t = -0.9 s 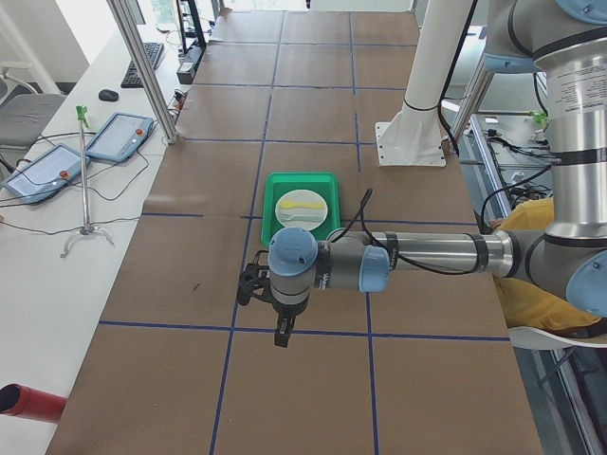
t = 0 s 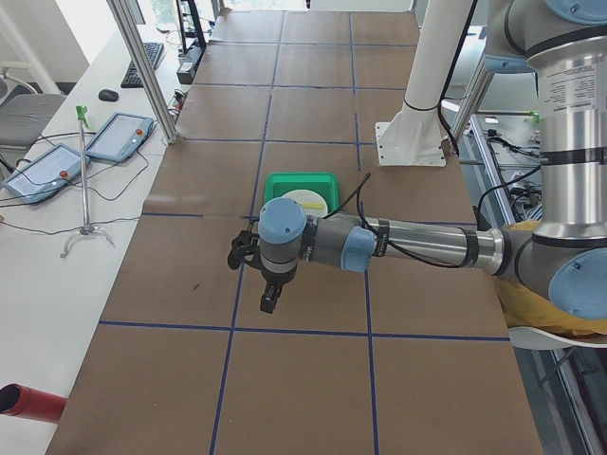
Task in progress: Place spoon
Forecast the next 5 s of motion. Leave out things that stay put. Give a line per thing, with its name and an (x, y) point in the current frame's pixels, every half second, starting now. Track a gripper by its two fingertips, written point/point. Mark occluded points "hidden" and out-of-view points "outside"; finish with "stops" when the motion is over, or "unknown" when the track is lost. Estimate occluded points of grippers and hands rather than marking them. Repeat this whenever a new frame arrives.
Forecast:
yellow plastic spoon: (301, 205) (301, 205) (301, 205) (301, 205) (301, 205) (301, 205) (300, 202) (298, 198) (297, 195) (296, 192) (294, 189)
black robot gripper: (267, 312)/(270, 302) (274, 262)/(277, 254) (283, 223)/(285, 216) (292, 215)/(294, 208) (296, 212)/(297, 206) (300, 210)/(301, 204) (300, 206)/(301, 201) (300, 202)/(300, 198) (299, 198)/(299, 194) (298, 194)/(299, 189) (296, 191)/(298, 185)

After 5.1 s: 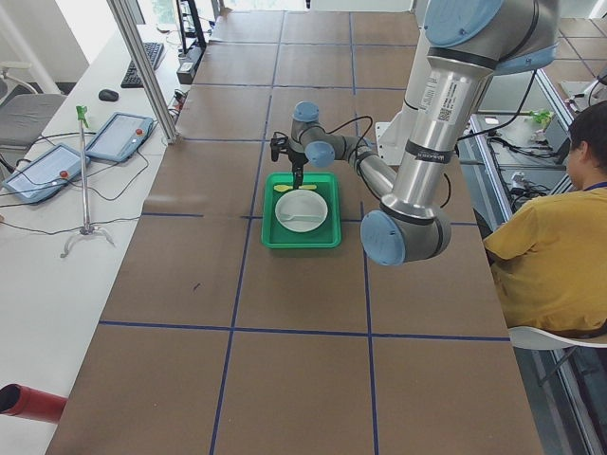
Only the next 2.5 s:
black robot gripper: (296, 190)/(298, 184) (283, 230)/(285, 222) (269, 270)/(273, 261) (259, 306)/(263, 296) (268, 319)/(271, 308) (275, 330)/(278, 319)

